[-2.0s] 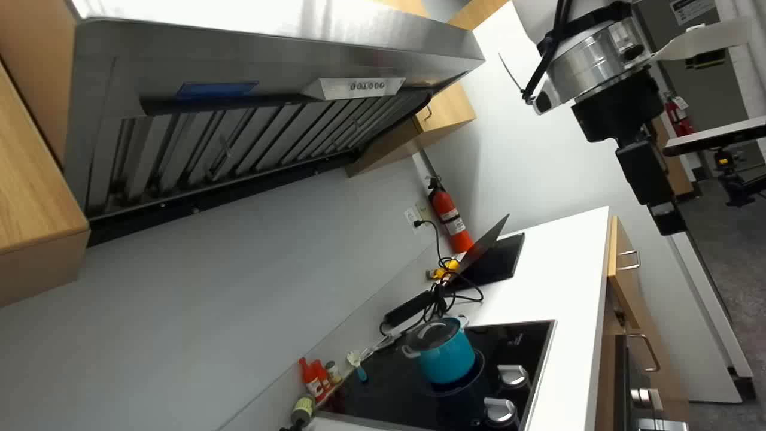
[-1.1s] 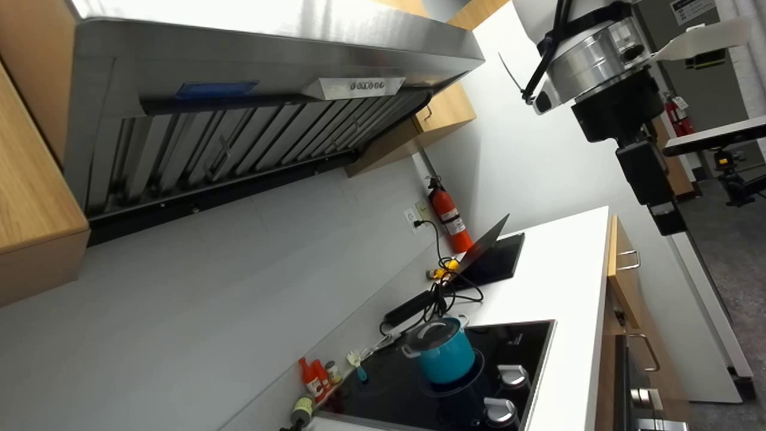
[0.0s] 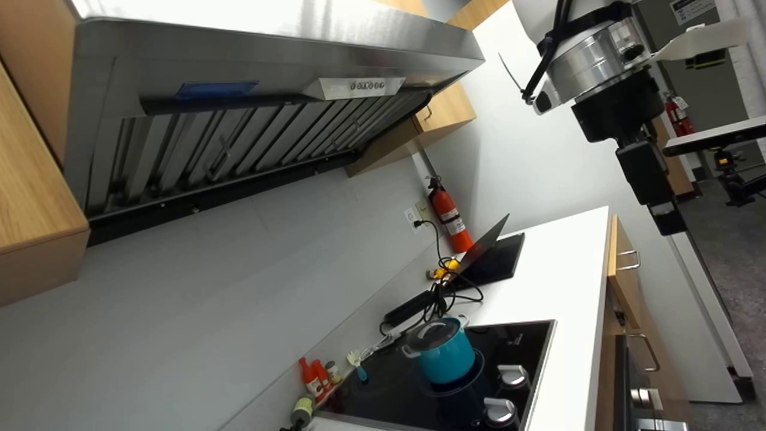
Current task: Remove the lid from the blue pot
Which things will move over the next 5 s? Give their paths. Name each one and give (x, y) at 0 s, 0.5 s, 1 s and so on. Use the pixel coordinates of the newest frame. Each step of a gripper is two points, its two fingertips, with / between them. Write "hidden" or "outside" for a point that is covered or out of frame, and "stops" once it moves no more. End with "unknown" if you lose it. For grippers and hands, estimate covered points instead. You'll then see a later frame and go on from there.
gripper: (665, 203)/(674, 229) (665, 203)/(674, 229) (662, 215)/(670, 243) (638, 232)/(642, 262) (597, 236)/(595, 264) (549, 228)/(542, 252) (520, 220)/(514, 241) (511, 223)/(507, 243) stops

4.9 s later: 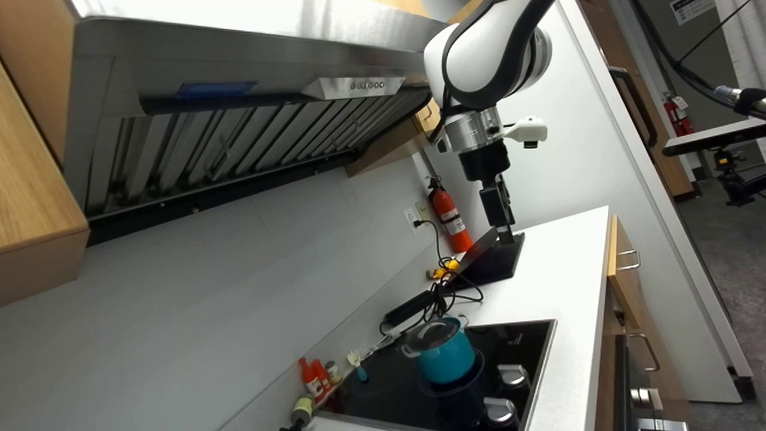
gripper: (510, 225)/(510, 243) (510, 225)/(510, 243) (515, 228)/(516, 246) (522, 246)/(528, 264) (511, 264)/(520, 284) (488, 284)/(498, 307) (467, 285)/(475, 310) (448, 291)/(456, 316) (439, 300)/(450, 324) (436, 305)/(449, 327) (431, 312)/(445, 332)

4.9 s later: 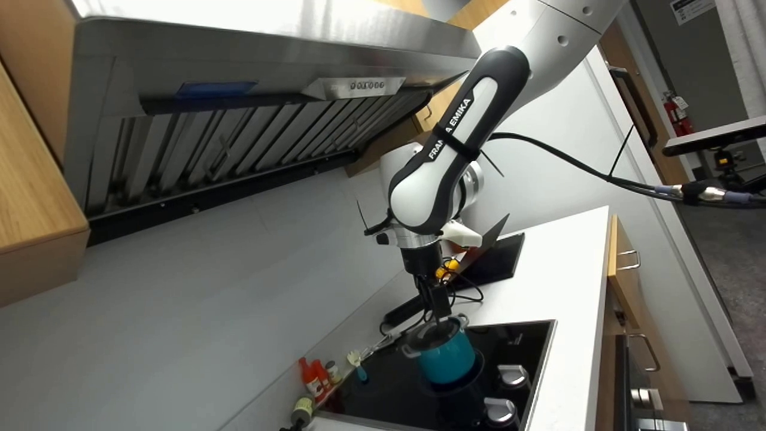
glass pot lid: (432, 334) (432, 334) (430, 334) (427, 334) (429, 334) (431, 332) (430, 327) (431, 321) (445, 320) (461, 319) (483, 306)
gripper: (431, 310)/(445, 330) (430, 317)/(444, 337) (432, 325)/(440, 336) (432, 327)/(434, 330) (432, 327)/(434, 330) (435, 322)/(437, 325) (431, 320)/(434, 323) (433, 313)/(436, 316) (443, 306)/(446, 308) (463, 308)/(466, 311) (484, 298)/(487, 300)

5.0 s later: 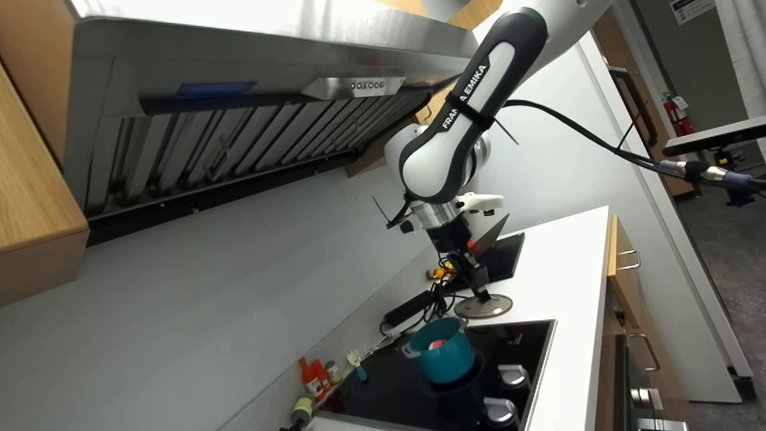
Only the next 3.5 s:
glass pot lid: (483, 306) (496, 298) (504, 282) (515, 280) (524, 292) stops
gripper: (484, 298)/(487, 300) (500, 289)/(503, 292) (507, 275)/(509, 278) (510, 257)/(511, 259) (503, 243)/(506, 255) (496, 234)/(499, 250) stops

